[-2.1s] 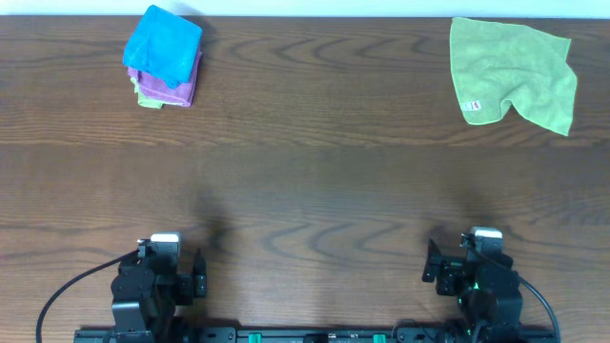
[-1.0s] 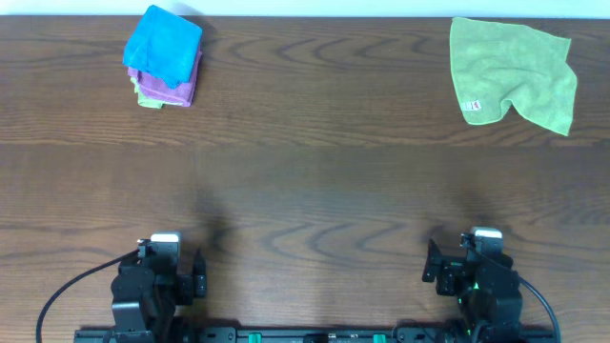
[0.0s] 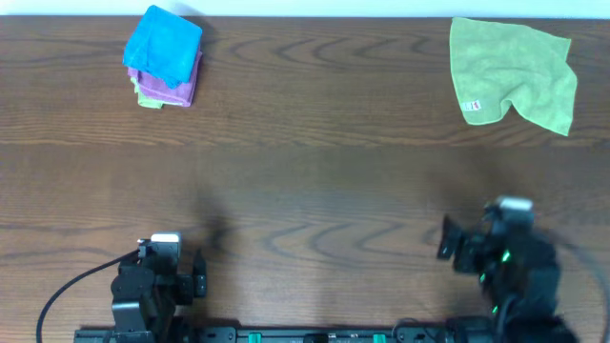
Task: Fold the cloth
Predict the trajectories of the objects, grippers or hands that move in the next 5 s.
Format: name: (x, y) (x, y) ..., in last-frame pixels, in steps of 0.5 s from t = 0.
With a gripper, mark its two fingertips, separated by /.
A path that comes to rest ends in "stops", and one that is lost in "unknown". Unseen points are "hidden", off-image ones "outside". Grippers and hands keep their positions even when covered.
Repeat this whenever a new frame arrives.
green cloth: (512, 72) (512, 72) (512, 72) (512, 72) (512, 72) (512, 72) (512, 72) (512, 73) (511, 75) (495, 88) (437, 116)
robot's right gripper: (449, 212)/(504, 219) (489, 105)/(549, 119) (489, 90)/(539, 105) (464, 95)/(506, 106) (457, 102)/(492, 111) (459, 96)/(491, 104) (457, 99)/(486, 106) (459, 103)/(486, 111) (470, 109)/(473, 109) (437, 125)/(437, 125) (361, 147)/(361, 147)

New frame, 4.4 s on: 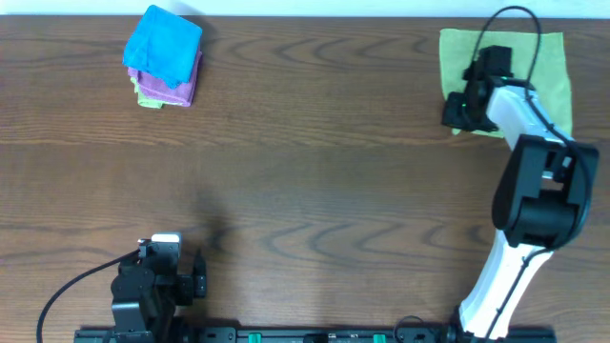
green cloth: (506, 83) (448, 111) (390, 138) (333, 166) stops
robot's left gripper: (152, 244)/(200, 248) (152, 244)/(200, 248) (152, 244)/(200, 248) (152, 244)/(200, 248) (152, 244)/(200, 248) (152, 244)/(200, 248) (159, 236)/(207, 243) (184, 214)/(227, 221) (222, 184)/(252, 176) (237, 188)/(260, 173) (242, 200)/(264, 181)
robot's right gripper: (452, 122)/(452, 122) (372, 141)/(372, 141) (313, 175)/(313, 175) (267, 216)/(279, 209) (239, 201)/(263, 183) (298, 190)/(324, 170) (349, 230)/(377, 214) (360, 235)/(390, 223) (377, 235)/(406, 229) (391, 216)/(418, 216) (388, 209)/(413, 211)

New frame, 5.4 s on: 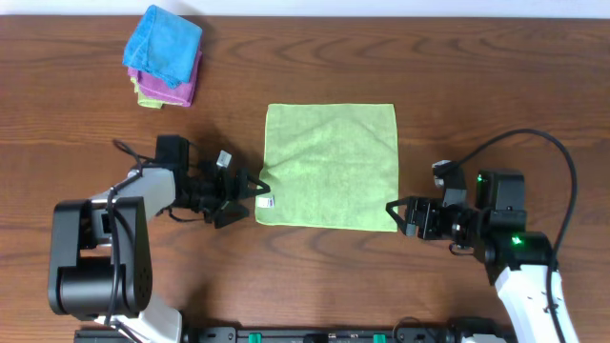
green cloth: (330, 167) (331, 167) (332, 167) (332, 167) (332, 167) (332, 167) (333, 169) (335, 165) (336, 149) (336, 138) (337, 133)
robot's left gripper: (250, 207)/(268, 188) (273, 212)/(288, 195) (281, 213)/(281, 213) (281, 214)/(282, 213) (280, 216)/(281, 216) (280, 216)/(280, 216) (281, 214)/(281, 214) (282, 197)/(282, 197) (279, 169)/(279, 169) (275, 134)/(275, 134) (280, 114)/(280, 114)
robot's right gripper: (388, 206)/(414, 207) (387, 206)/(414, 208) (387, 207)/(415, 210) (381, 214)/(410, 221) (378, 217)/(404, 227) (372, 211)/(388, 218) (384, 220)/(384, 220) (385, 201)/(385, 201) (393, 174)/(393, 174) (392, 140)/(392, 140) (390, 117)/(390, 117)

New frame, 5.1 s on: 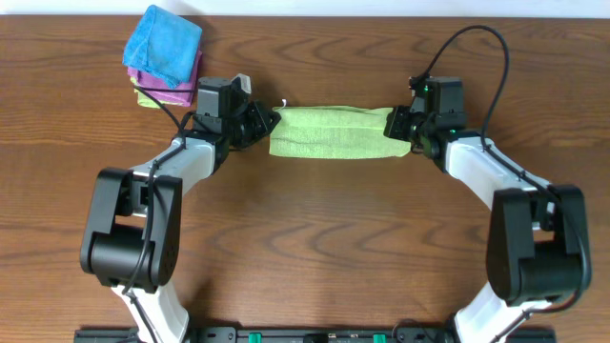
robot's left gripper: (279, 116)/(280, 116) (278, 118)/(279, 118) (267, 119)/(281, 112) (271, 106)/(281, 101) (292, 110)/(292, 109) (290, 117)/(290, 117) (287, 123)/(288, 123) (286, 128)/(287, 127) stops
robot's right gripper: (389, 117)/(389, 117) (387, 112)/(387, 112) (370, 114)/(390, 118) (368, 112)/(405, 120) (396, 110)/(429, 128) (392, 115)/(420, 137) (386, 125)/(413, 148) (381, 124)/(408, 146) (371, 121)/(395, 139) (378, 123)/(382, 126) (382, 121)/(382, 121)

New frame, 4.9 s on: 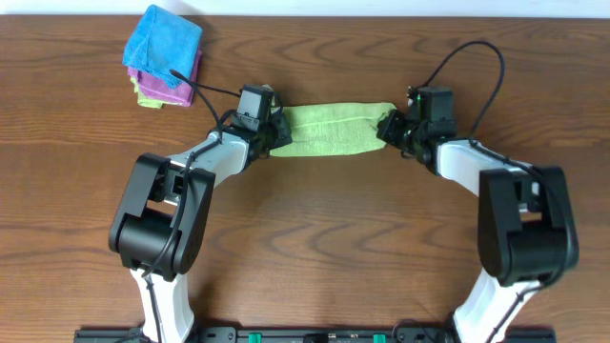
green cloth: (332, 130) (329, 127) (310, 133) (304, 134) (300, 135) (299, 137) (300, 138) stops
robot's left gripper: (286, 130)/(287, 129) (286, 128)/(287, 128) (286, 128)/(287, 128) (286, 129)/(287, 129) (265, 106)/(266, 106) (256, 97)/(256, 96) (249, 95)/(250, 95) (249, 95)/(250, 95) (228, 103)/(249, 98) (231, 121)/(266, 111) (260, 147)/(290, 133)
robot's right gripper: (381, 124)/(381, 124) (368, 112)/(368, 112) (328, 117)/(328, 117) (308, 109)/(308, 109) (298, 116)/(298, 116) (296, 124)/(296, 124) (287, 123)/(291, 122) (267, 129)/(284, 123) (271, 134)/(298, 126) (349, 127)/(395, 121) (401, 217)/(449, 207)

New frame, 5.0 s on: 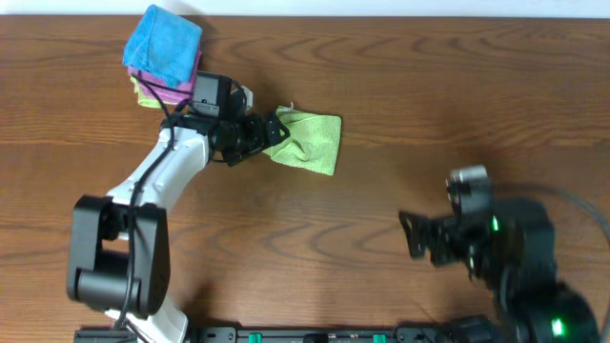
green cloth: (303, 141) (308, 141) (312, 140) (316, 140) (270, 61) (194, 13) (174, 14) (175, 24) (175, 35) (174, 36) (168, 39)
robot's left gripper: (260, 147)/(290, 133) (263, 149)/(291, 135) (266, 149)/(293, 133) (299, 142)/(300, 142) (268, 61)/(269, 61) outside (163, 10)/(164, 9) (159, 33)/(160, 32) (162, 54)/(163, 53) (149, 62)/(166, 51) (140, 69)/(159, 56)
robot's right gripper: (401, 217)/(449, 207) (412, 247)/(457, 244) stops

